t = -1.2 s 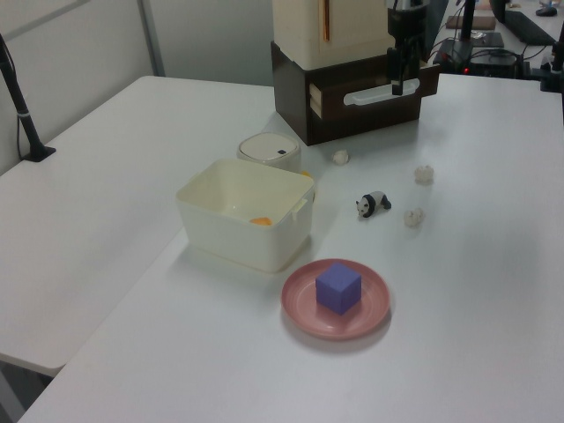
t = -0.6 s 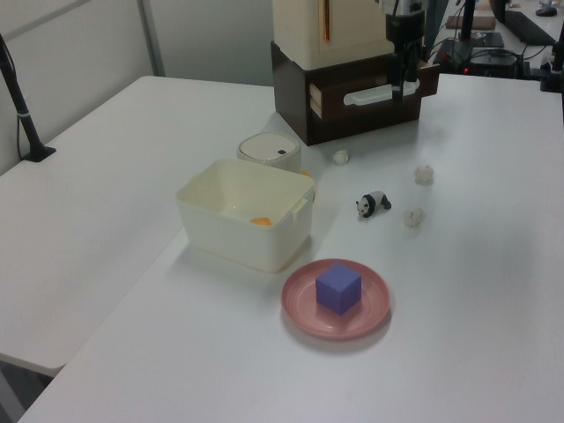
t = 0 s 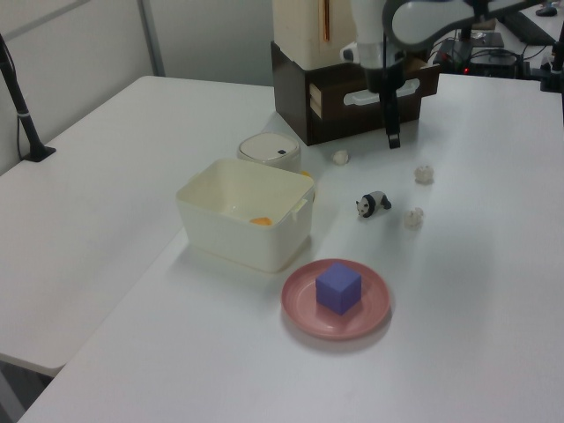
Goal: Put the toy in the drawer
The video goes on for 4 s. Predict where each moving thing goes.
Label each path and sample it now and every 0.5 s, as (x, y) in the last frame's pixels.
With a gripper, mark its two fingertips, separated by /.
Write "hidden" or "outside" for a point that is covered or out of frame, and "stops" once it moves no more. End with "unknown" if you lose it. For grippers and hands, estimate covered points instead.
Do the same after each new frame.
panda toy: (373, 204) (373, 204) (373, 205) (368, 189) (360, 125) (363, 68) (366, 64) (366, 82) (366, 82)
black robot gripper: (395, 147)/(390, 130) (383, 190)/(375, 173) (377, 209)/(371, 195) (369, 197)/(365, 185) (362, 132)/(359, 121) (367, 75)/(365, 65) (368, 65)/(369, 54) (372, 78)/(379, 63) (385, 89)/(397, 72)

